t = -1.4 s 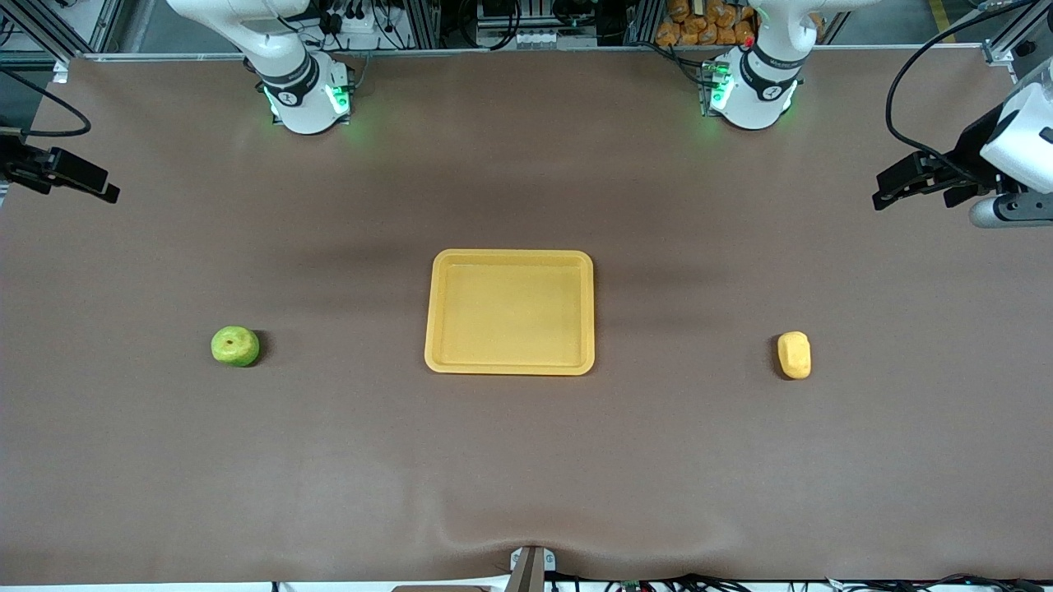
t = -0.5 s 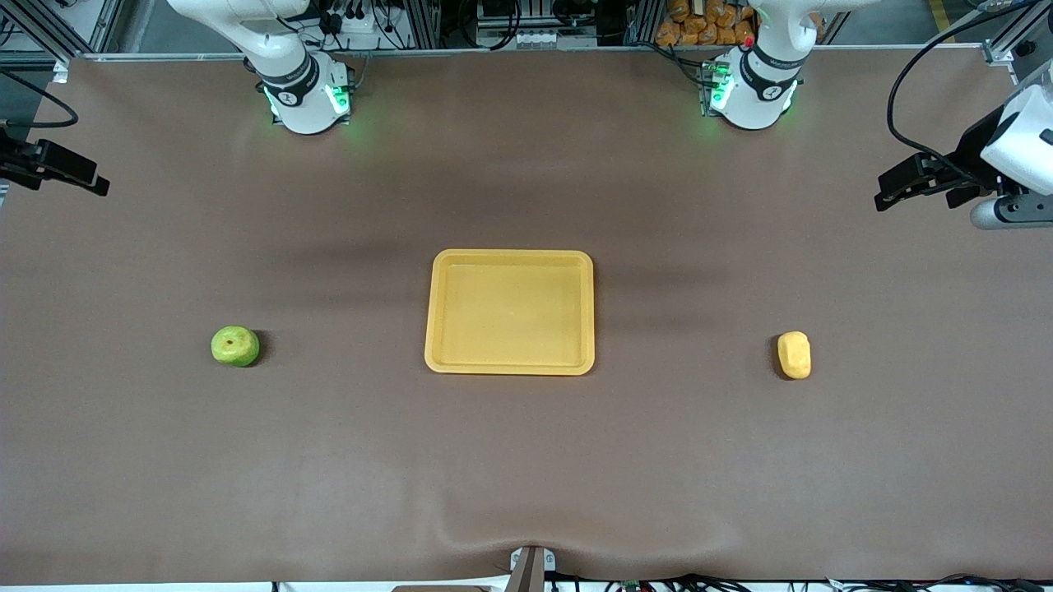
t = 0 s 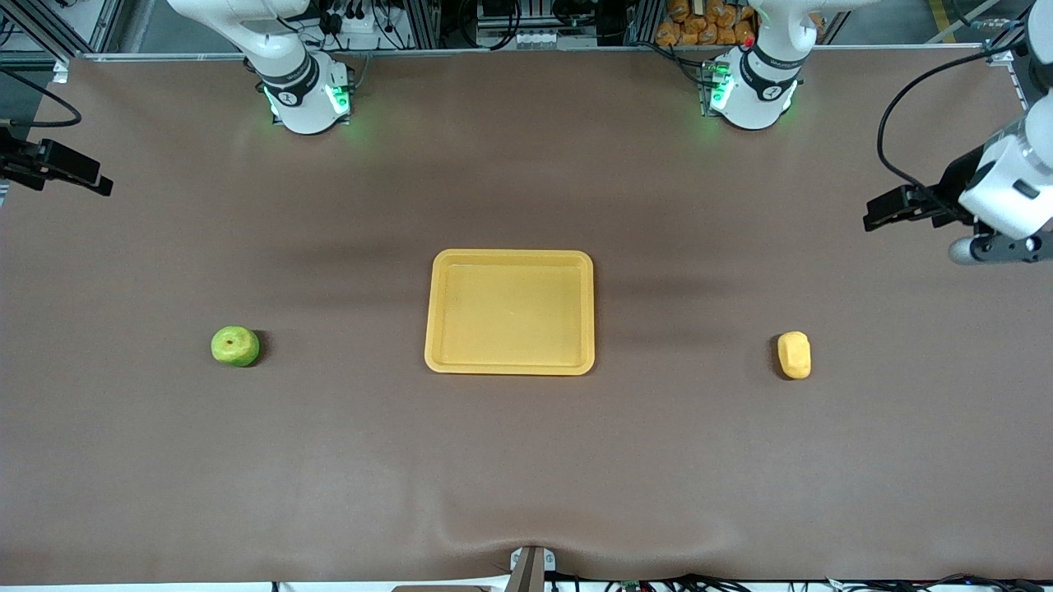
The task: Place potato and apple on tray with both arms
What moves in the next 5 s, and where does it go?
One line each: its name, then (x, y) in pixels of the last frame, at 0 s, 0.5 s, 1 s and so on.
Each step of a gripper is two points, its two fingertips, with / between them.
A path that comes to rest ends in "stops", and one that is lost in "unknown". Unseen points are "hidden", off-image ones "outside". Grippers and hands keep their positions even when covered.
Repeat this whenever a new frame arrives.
yellow potato: (795, 355) (795, 355) (795, 355) (795, 355) (795, 355) (795, 355) (795, 355) (795, 355) (788, 354) (771, 352) (744, 346)
robot's left gripper: (873, 231)/(937, 227) (853, 274)/(912, 269) (828, 305)/(882, 301) (803, 328)/(853, 325) (798, 346)/(844, 342) (789, 353)/(833, 348) (783, 357)/(824, 352) (783, 357)/(816, 353) (786, 357)/(809, 354) (770, 356)/(793, 355) (737, 345)/(761, 347)
robot's right gripper: (47, 185)/(110, 190) (56, 187)/(119, 190) (64, 192)/(127, 194) (85, 222)/(146, 224) (101, 238)/(162, 239) (155, 285)/(213, 283) (179, 318)/(233, 317) (196, 334)/(248, 334) (199, 351)/(246, 344) (207, 364)/(252, 352) (211, 359)/(255, 347)

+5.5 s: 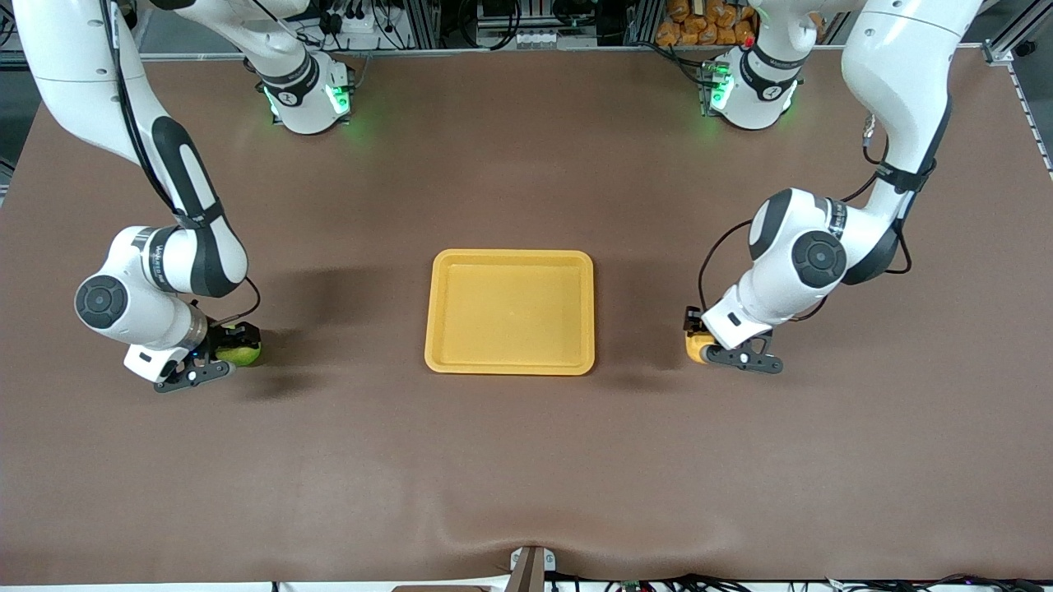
green apple: (239, 345) (242, 350) (283, 342) (314, 334) (338, 327) (372, 316) (420, 306) (450, 307) (461, 302) stops
yellow potato: (701, 339) (644, 327) (595, 317) (573, 312) stops
robot's left gripper: (694, 337)/(717, 342) (638, 323)/(663, 328) (582, 314)/(606, 316) (562, 313)/(585, 314) (558, 311)/(581, 313) (559, 311)/(582, 313) (553, 313)/(592, 317) (577, 333)/(624, 334) (646, 349)/(698, 346) (701, 345)/(757, 339) (744, 338)/(803, 329)
robot's right gripper: (216, 355)/(252, 345) (218, 361)/(256, 348) (265, 354)/(302, 334) (283, 352)/(320, 330) (314, 339)/(349, 317) (351, 321)/(390, 308) (400, 304)/(440, 301) (427, 309)/(464, 307) (444, 303)/(481, 303) stops

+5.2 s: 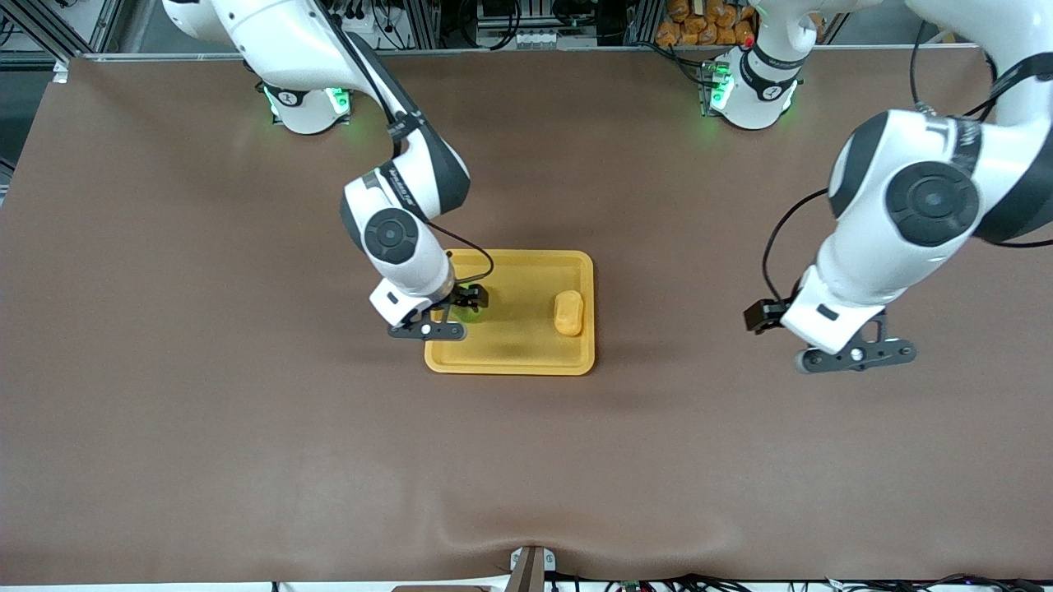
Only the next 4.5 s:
robot's left gripper: (765, 332)/(826, 324) (815, 300)/(877, 291) (838, 261)/(905, 250) (853, 244)/(923, 234) (894, 227)/(966, 221) (876, 199)/(949, 195) (884, 196)/(957, 190) stops
robot's right gripper: (430, 307)/(475, 307) (378, 317)/(425, 321) (260, 318)/(310, 321) (170, 276)/(220, 280) (107, 238)/(165, 242) (59, 221)/(121, 226) (44, 201)/(108, 207) (53, 196)/(118, 201) (41, 197)/(106, 204) (41, 199)/(106, 205)

